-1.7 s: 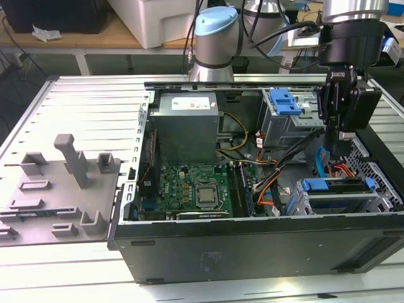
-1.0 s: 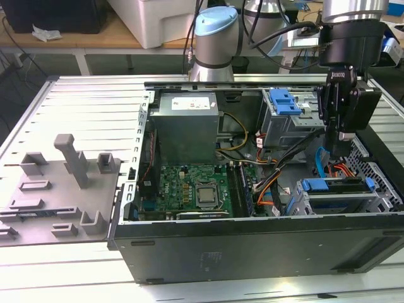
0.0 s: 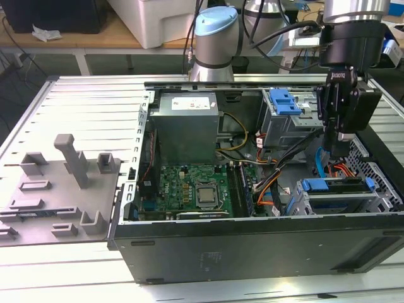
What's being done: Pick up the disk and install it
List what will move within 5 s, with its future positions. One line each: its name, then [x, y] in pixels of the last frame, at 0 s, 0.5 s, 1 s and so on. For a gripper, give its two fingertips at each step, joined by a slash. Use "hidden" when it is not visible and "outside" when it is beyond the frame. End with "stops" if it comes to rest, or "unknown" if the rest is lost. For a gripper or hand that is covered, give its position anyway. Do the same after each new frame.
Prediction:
gripper: [331, 151]/[339, 157] [332, 153]/[338, 157] [332, 153]/[338, 157] [332, 153]/[338, 157] [331, 153]/[338, 157] [333, 154]/[335, 156] [333, 155]/[335, 156] [334, 156]/[336, 157] [335, 158]/[337, 160] stops

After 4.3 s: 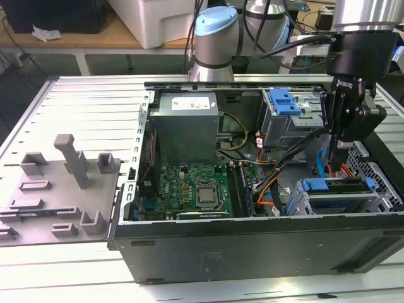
black drive cable connector: [336, 161] [336, 161] [336, 161] [336, 161] [337, 161] [339, 162] [341, 163] [343, 165] [345, 166] stops
gripper: [336, 160]/[337, 162] [336, 160]/[338, 161] [336, 159]/[338, 161] [336, 159]/[337, 161] [337, 159]/[339, 162] [339, 160]/[341, 163] [341, 162]/[343, 165] [344, 165]/[346, 168] stops

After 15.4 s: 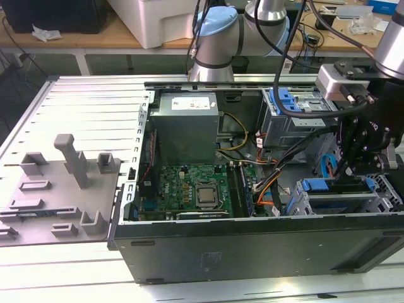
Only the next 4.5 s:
gripper: [341, 177]/[342, 180] [341, 177]/[342, 180] [341, 177]/[342, 180] [341, 177]/[342, 180] [341, 177]/[342, 181] [338, 171]/[346, 186] [343, 163]/[351, 178] [337, 163]/[340, 169] [332, 166]/[332, 167] [327, 167]/[327, 168]

